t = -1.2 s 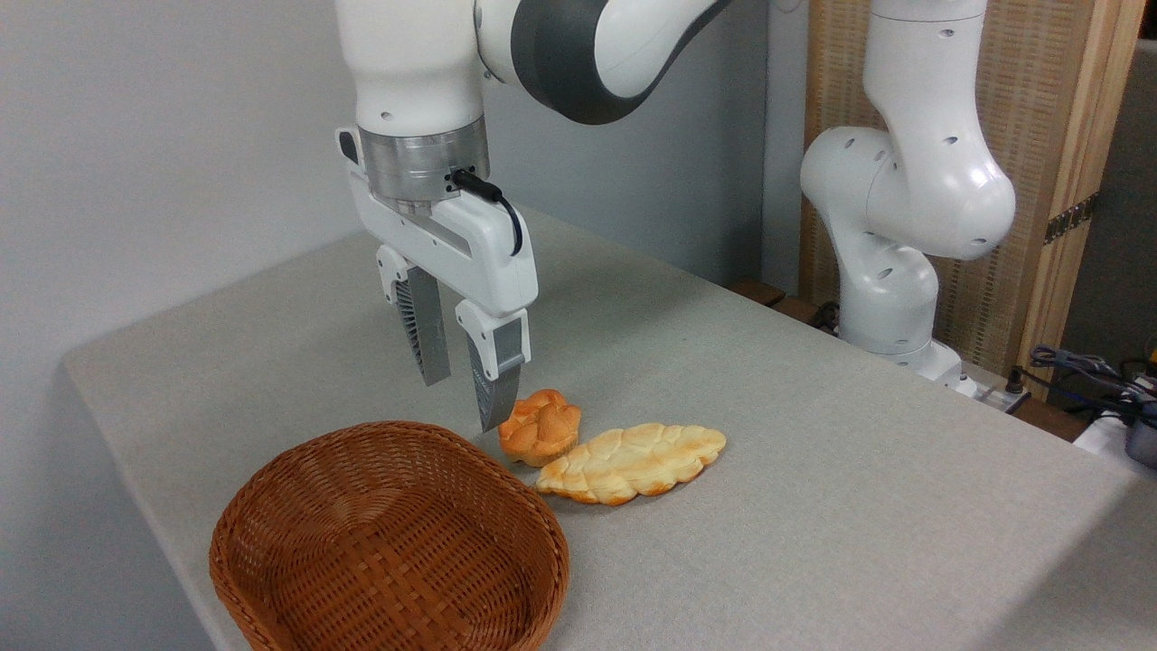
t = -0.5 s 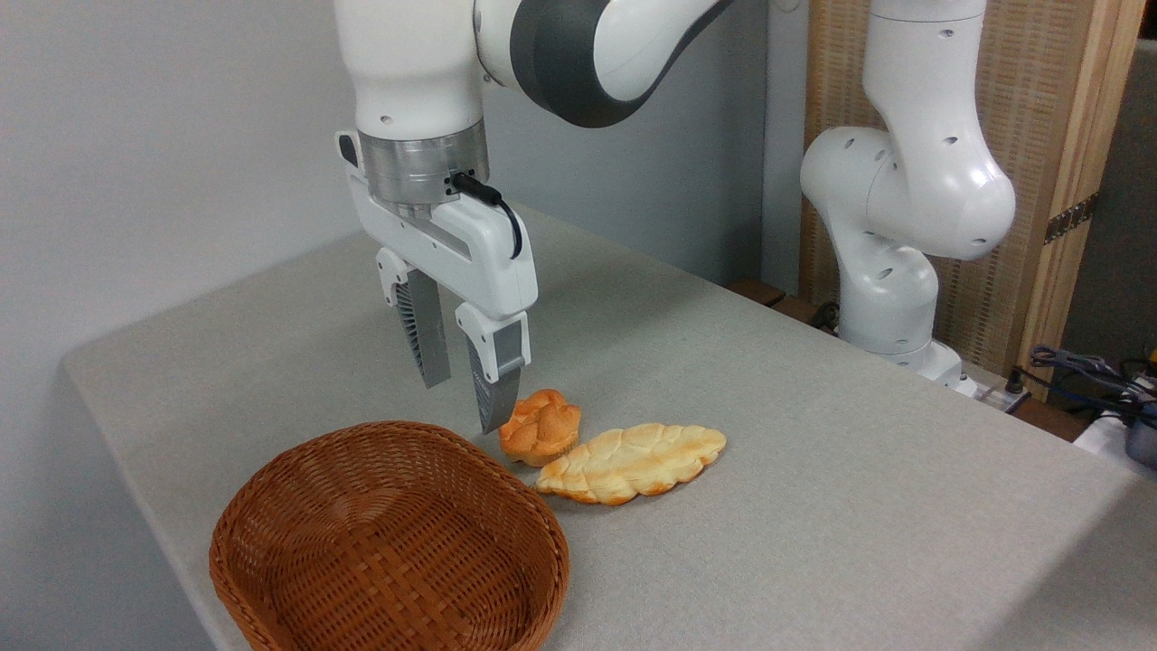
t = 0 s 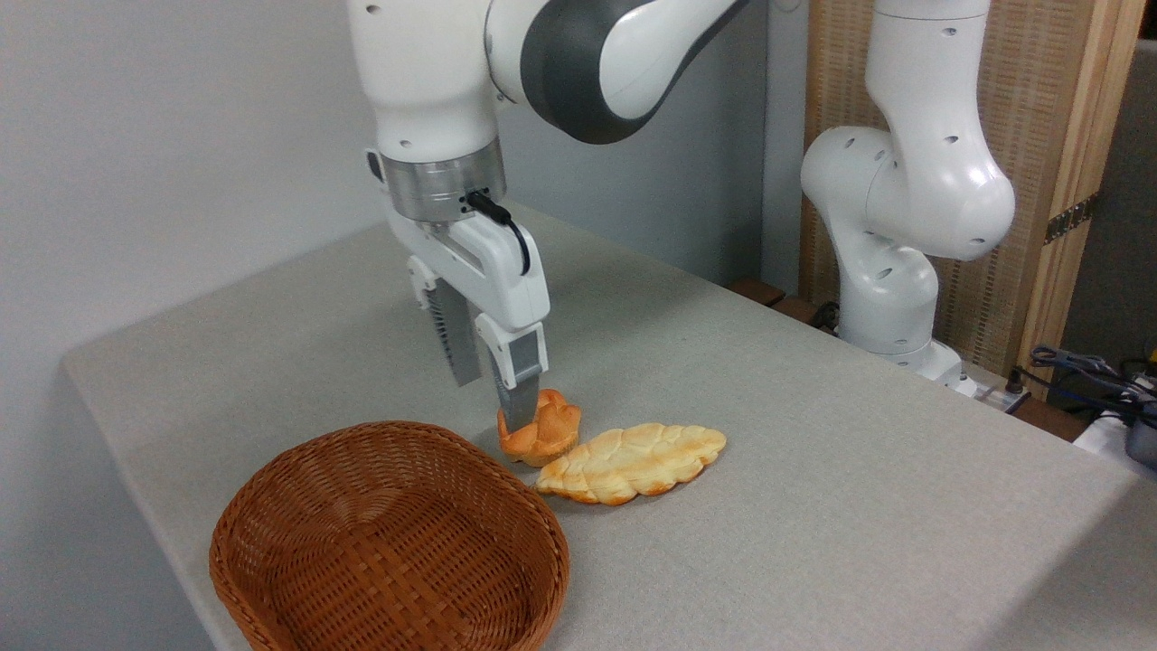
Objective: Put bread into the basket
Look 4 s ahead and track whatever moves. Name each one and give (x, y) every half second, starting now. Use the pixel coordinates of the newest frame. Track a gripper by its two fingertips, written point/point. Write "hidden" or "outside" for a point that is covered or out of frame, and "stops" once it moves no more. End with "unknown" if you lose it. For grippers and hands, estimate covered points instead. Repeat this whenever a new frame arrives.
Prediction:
round orange bread roll: (539, 427) (539, 427) (539, 427) (536, 421) (532, 421) (463, 381) (411, 438) (370, 499) (367, 532)
robot gripper: (517, 430)/(465, 383) (530, 444)/(503, 392) (542, 458)/(541, 401) (536, 449)/(536, 407) (530, 436)/(532, 412) (466, 395)/(464, 373) (425, 451)/(404, 424) (393, 501)/(362, 468) (405, 483)/(353, 432)

